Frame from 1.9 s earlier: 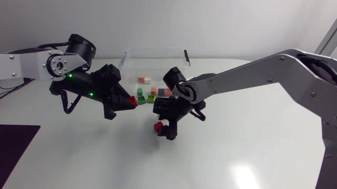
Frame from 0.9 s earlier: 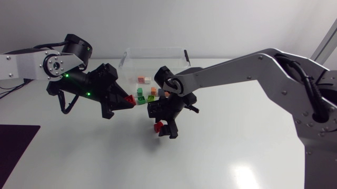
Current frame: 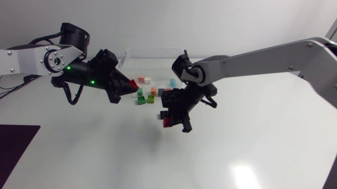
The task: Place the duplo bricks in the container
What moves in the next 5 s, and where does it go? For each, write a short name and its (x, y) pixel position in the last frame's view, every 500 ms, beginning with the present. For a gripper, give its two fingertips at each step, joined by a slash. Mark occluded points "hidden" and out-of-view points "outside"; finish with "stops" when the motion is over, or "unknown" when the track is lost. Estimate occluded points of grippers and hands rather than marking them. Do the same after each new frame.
red duplo brick: (133, 86) (137, 66) (139, 59) (140, 52) (143, 79) (139, 84) (137, 82) stops
red duplo brick: (167, 122) (170, 105) (171, 99) (172, 92) (175, 86) (173, 71) (170, 60) (169, 58) (167, 55) (155, 83) (155, 83)
robot's left gripper: (134, 87)/(137, 93) (137, 68)/(142, 72) (138, 53)/(143, 57) (140, 51)/(145, 55) (138, 49)/(150, 55) (129, 52)/(144, 63) (128, 76)/(138, 89) (128, 87)/(137, 100) (131, 91)/(139, 104) (136, 95)/(144, 108) (135, 96)/(144, 108)
robot's right gripper: (169, 130)/(168, 125) (171, 113)/(171, 108) (172, 100)/(173, 95) (173, 98)/(174, 93) (174, 94)/(176, 89) (172, 78)/(174, 74) (167, 65)/(169, 61) (165, 61)/(168, 58) (164, 60)/(169, 56) (169, 58)/(181, 48) (177, 68)/(190, 56)

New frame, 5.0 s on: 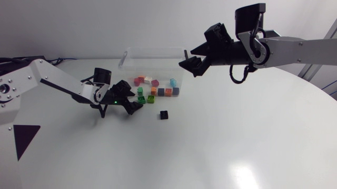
green duplo brick: (141, 100) (141, 100) (143, 104) (142, 108) (140, 109) (138, 110) (137, 108) (137, 104) (140, 75) (145, 60) (145, 69)
black duplo brick: (164, 115) (164, 115) (164, 115) (164, 115) (164, 115) (164, 115) (164, 116) (166, 119) (175, 118) (177, 106) (176, 89)
robot's left gripper: (135, 96)/(144, 108) (140, 99)/(146, 108) (144, 104)/(147, 109) (142, 109)/(144, 114) (139, 109)/(141, 114) (138, 111)/(140, 117) (137, 110)/(139, 117) (136, 105)/(138, 112) (140, 76)/(143, 83) (143, 63)/(148, 67) (141, 58)/(150, 63)
robot's right gripper: (177, 68)/(190, 56) (180, 84)/(192, 71) (176, 111)/(183, 95) (168, 123)/(172, 108) (163, 127)/(164, 112) (162, 124)/(163, 110) (164, 125)/(164, 115) (167, 126)/(167, 121) (177, 126)/(176, 120) (178, 115)/(178, 107) (179, 109)/(179, 102)

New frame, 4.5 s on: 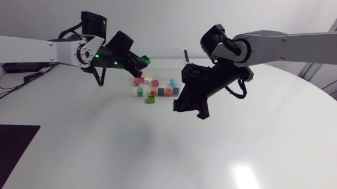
green duplo brick: (145, 60) (145, 69) (144, 77) (144, 83) (144, 83) (144, 83) (144, 83) hidden hidden hidden hidden
black duplo brick: (177, 106) (176, 89) (175, 72) (173, 58) (168, 55) (165, 54) (166, 57) (170, 70) (175, 83) (176, 86) (176, 86)
robot's left gripper: (143, 63)/(148, 67) (141, 58)/(150, 63) (132, 58)/(148, 68) (134, 82)/(147, 96) (141, 95)/(151, 108) (141, 98)/(152, 112) (144, 98)/(156, 110) (147, 100)/(161, 108) (145, 104)/(161, 108) (143, 105)/(157, 107) (147, 105)/(159, 106)
robot's right gripper: (178, 115)/(178, 107) (179, 109)/(179, 102) (177, 87)/(179, 81) (170, 67)/(173, 62) (166, 62)/(169, 57) (162, 60)/(165, 56) (161, 60)/(169, 51) (170, 59)/(181, 47) (173, 68)/(185, 55) (176, 69)/(188, 55) (180, 70)/(192, 56)

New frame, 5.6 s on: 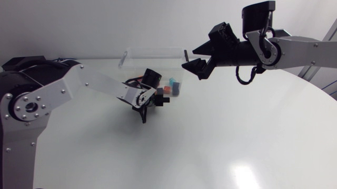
robot's left gripper: (149, 103)/(158, 103) (148, 100)/(158, 100) (151, 100)/(157, 99) (148, 91)/(155, 92) (148, 73)/(155, 74) (145, 60)/(153, 61) (142, 53)/(149, 54) (131, 52)/(149, 57) (108, 44)/(132, 50) (78, 50)/(108, 57) (55, 67)/(88, 74)
robot's right gripper: (180, 70)/(192, 56) (182, 72)/(194, 58) (182, 72)/(194, 58) (185, 73)/(197, 58) (201, 72)/(216, 56) (223, 77)/(241, 60) (240, 87)/(262, 69) (258, 93)/(286, 72) (265, 109)/(297, 90) (261, 119)/(292, 104) (261, 119)/(290, 106)

